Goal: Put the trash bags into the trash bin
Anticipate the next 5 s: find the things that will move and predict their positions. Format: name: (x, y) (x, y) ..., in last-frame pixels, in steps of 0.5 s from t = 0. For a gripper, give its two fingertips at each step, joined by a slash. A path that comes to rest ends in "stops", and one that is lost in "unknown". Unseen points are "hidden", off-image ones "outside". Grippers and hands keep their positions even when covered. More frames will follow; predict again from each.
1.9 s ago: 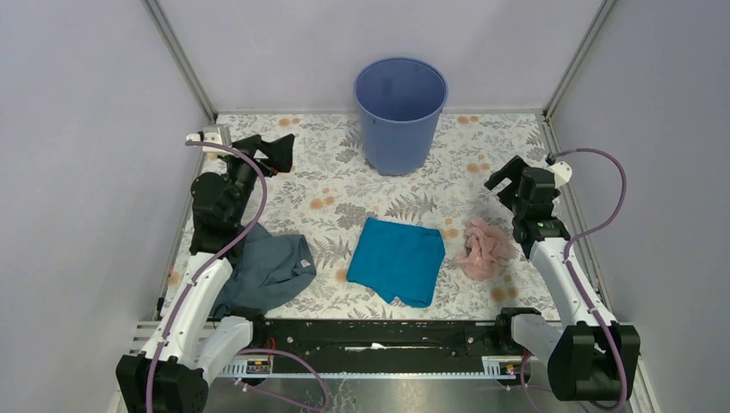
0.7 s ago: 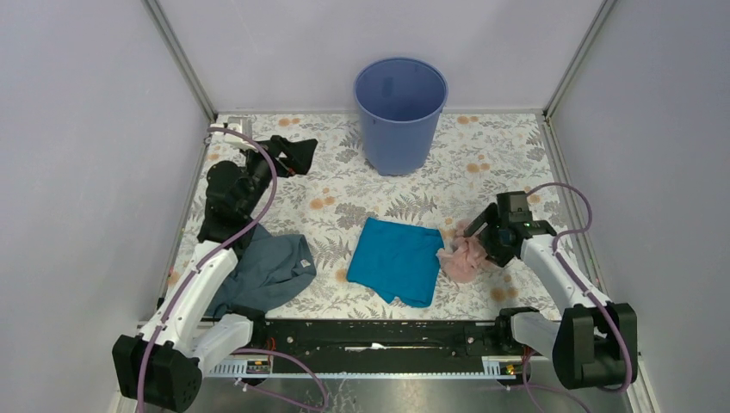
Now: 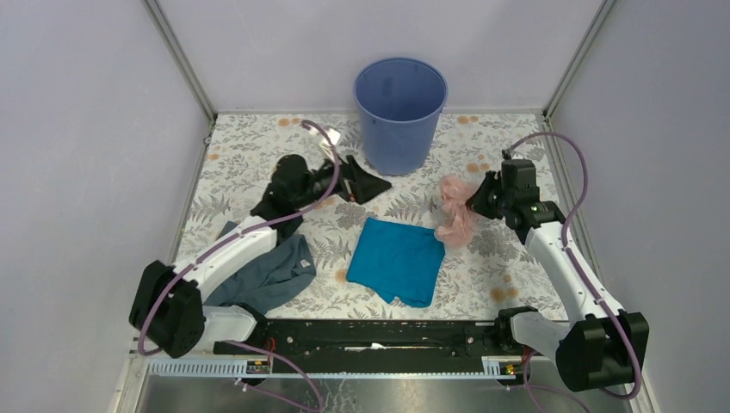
pink plastic trash bag: (456, 211) (422, 213) (415, 214) (403, 203) (385, 195) (385, 194) (382, 187) (365, 175) (313, 161) (331, 167) (345, 187)
robot's left gripper: (375, 176)/(391, 183) (410, 212)/(433, 235) (396, 221)/(403, 228) (376, 174)/(376, 174) (373, 175)/(373, 175) (372, 173)/(372, 173) (373, 169)/(373, 169) (359, 164)/(359, 164) (289, 143)/(289, 143) (312, 143)/(312, 143) (312, 194)/(312, 194)
robot's right gripper: (467, 203)/(468, 203) (430, 201)/(431, 201) (421, 200)/(422, 200) (422, 200)/(423, 200) (417, 199)/(438, 201) (400, 218)/(417, 219) (396, 215)/(404, 215) (393, 194)/(393, 194) (387, 206)/(387, 206) (392, 214)/(394, 214) (389, 221)/(400, 225)

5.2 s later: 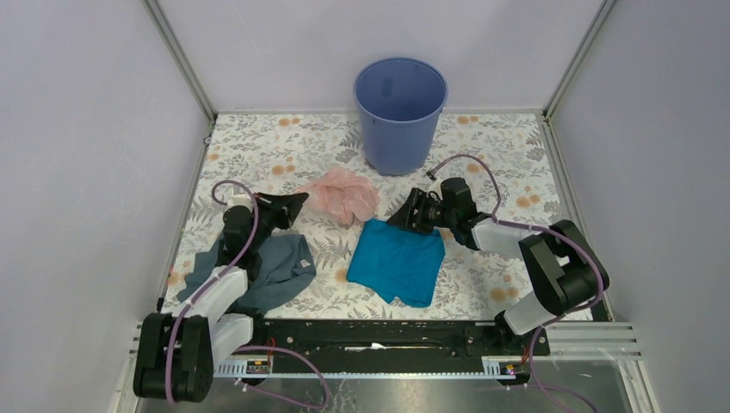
pink plastic trash bag: (342, 195) (343, 202) (333, 200) (327, 205) (341, 204) (332, 177) (333, 181) (337, 189) (343, 202) (350, 211) (354, 205)
robot's left gripper: (307, 193)/(307, 193) (313, 199)/(313, 199) (312, 211)/(312, 211) (319, 199)/(319, 199) (324, 171)/(324, 171) (313, 147)/(313, 147) (314, 147)/(314, 147) (292, 144)/(292, 144) (280, 178)/(280, 178) (275, 194)/(275, 194) (292, 200)/(292, 200)
robot's right gripper: (387, 222)/(398, 226) (371, 205)/(385, 208) (351, 205)/(364, 202) (351, 197)/(351, 197) (381, 211)/(396, 208) (370, 232)/(387, 228) (325, 213)/(342, 212) (349, 230)/(349, 230) (387, 228)/(387, 228) (405, 231)/(405, 231) (404, 205)/(419, 206)

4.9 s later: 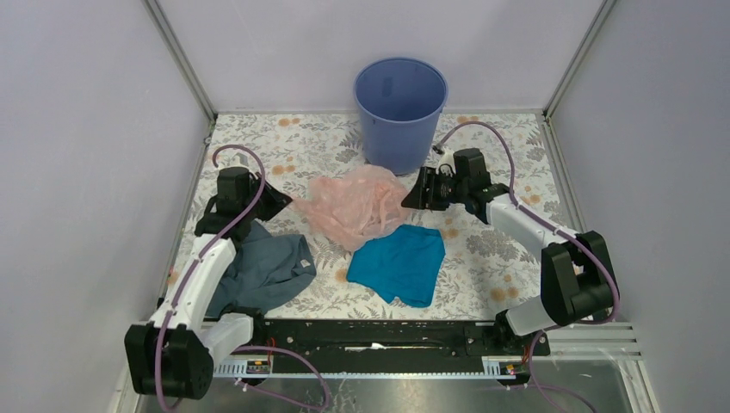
pink plastic trash bag: (355, 205) (348, 200) (350, 201) (347, 199) (336, 205) (333, 199) (331, 199) (331, 199) (327, 197) (326, 202) (325, 204)
robot's left gripper: (290, 199)/(290, 199) (293, 201)/(293, 201) (299, 199)/(299, 199) (311, 188)/(311, 188) (318, 181)/(318, 181) (315, 170)/(315, 170) (314, 170)/(314, 170) (315, 169)/(315, 169) (314, 164)/(314, 164) (292, 172)/(292, 172) (289, 183)/(289, 183)
robot's right gripper: (402, 204)/(414, 204) (384, 205)/(405, 194) (360, 163)/(384, 164) (367, 191)/(394, 187) (383, 193)/(408, 177) (376, 234)/(384, 210) (359, 222)/(362, 206) (350, 210)/(356, 193) (342, 194)/(342, 194) (350, 227)/(350, 227) (337, 227)/(338, 217)

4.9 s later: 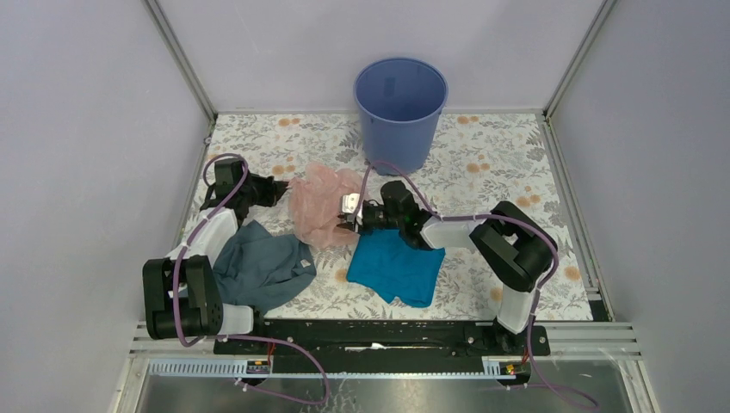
pink plastic trash bag: (325, 204) (327, 204) (334, 204) (360, 201) (386, 198) (386, 199) (387, 202) (384, 204) (378, 212) (339, 186) (321, 200)
robot's left gripper: (289, 183)/(289, 183) (290, 185)/(290, 185) (287, 188)/(288, 187) (284, 205)/(299, 183) (313, 193)/(327, 180) (322, 186)/(335, 180) (332, 183)/(347, 178) (330, 184)/(330, 184) (302, 192)/(302, 192) (279, 165)/(279, 165) (228, 147)/(228, 147)
robot's right gripper: (337, 226)/(338, 218) (340, 230)/(339, 214) (359, 192)/(359, 192) (407, 184)/(407, 184) (420, 187)/(420, 187) (418, 187)/(418, 187) (415, 188)/(415, 188) (418, 191)/(418, 191) (435, 196)/(435, 196) (395, 183)/(395, 183) (357, 121)/(357, 121)

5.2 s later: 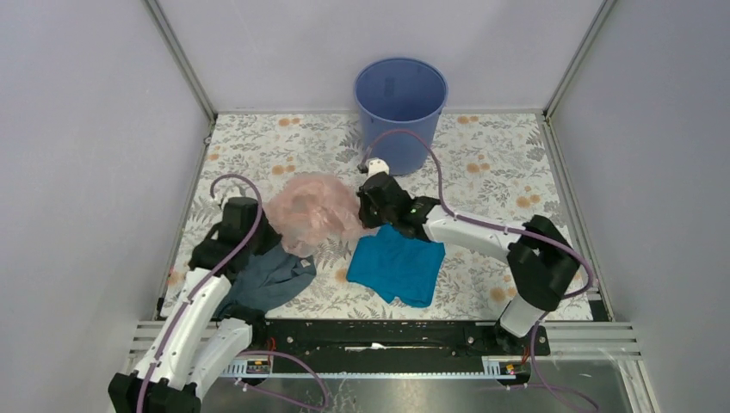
pink plastic trash bag: (316, 211) (301, 108) (316, 159) (299, 102) (282, 170) (290, 185) (287, 179) (293, 191) (297, 192) (313, 212) (312, 207)
robot's left gripper: (279, 232)/(279, 232) (210, 140)/(210, 140) (244, 139)/(244, 139) (266, 203)/(266, 203) (187, 123)/(187, 123) (261, 234)/(261, 234) (217, 185)/(217, 185) (244, 163)/(244, 163) (290, 197)/(290, 197) (313, 186)/(313, 186) (318, 179)/(318, 179)
robot's right gripper: (359, 212)/(359, 212) (377, 104)/(377, 104) (344, 158)/(344, 158) (344, 179)/(344, 179) (349, 94)/(349, 94) (360, 244)/(360, 244) (353, 152)/(353, 152) (336, 187)/(336, 187) (344, 205)/(344, 205) (347, 213)/(347, 213) (326, 208)/(339, 195)

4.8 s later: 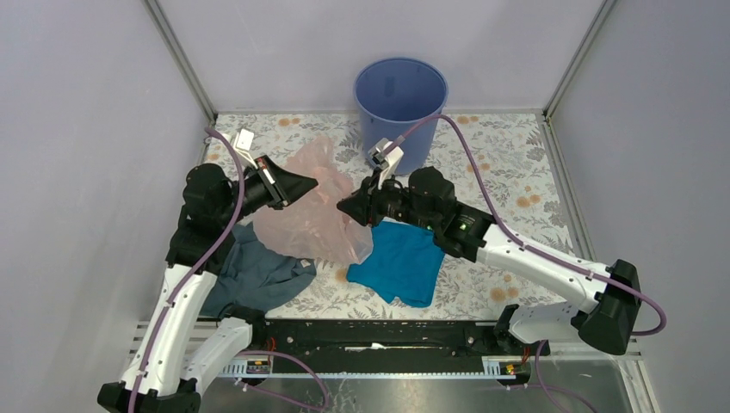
pink plastic trash bag: (311, 209) (314, 203) (316, 205) (354, 200) (456, 181) (521, 187) (509, 188) (467, 169) (393, 119) (315, 68) (333, 91)
blue trash bin: (400, 115) (400, 115) (400, 115) (400, 115) (400, 115) (400, 115) (410, 116) (376, 137) (349, 158) (348, 164) (344, 167)
robot's left gripper: (317, 179)/(317, 179) (322, 179)/(322, 179) (337, 176)/(337, 176) (299, 176)/(321, 164) (317, 143)/(344, 129) (359, 113)/(382, 101) (362, 101)/(366, 100) (331, 118)/(333, 117) (308, 138)/(311, 137) (299, 145)/(305, 142) (284, 159)/(304, 154)
robot's right gripper: (337, 204)/(341, 200) (318, 207)/(338, 186) (319, 197)/(334, 183) (343, 199)/(343, 199) (496, 152)/(496, 152) (526, 162)/(526, 162) (483, 155)/(483, 155) (453, 89)/(453, 89) (351, 26)/(351, 26) (326, 60)/(326, 60) (360, 90)/(360, 90)

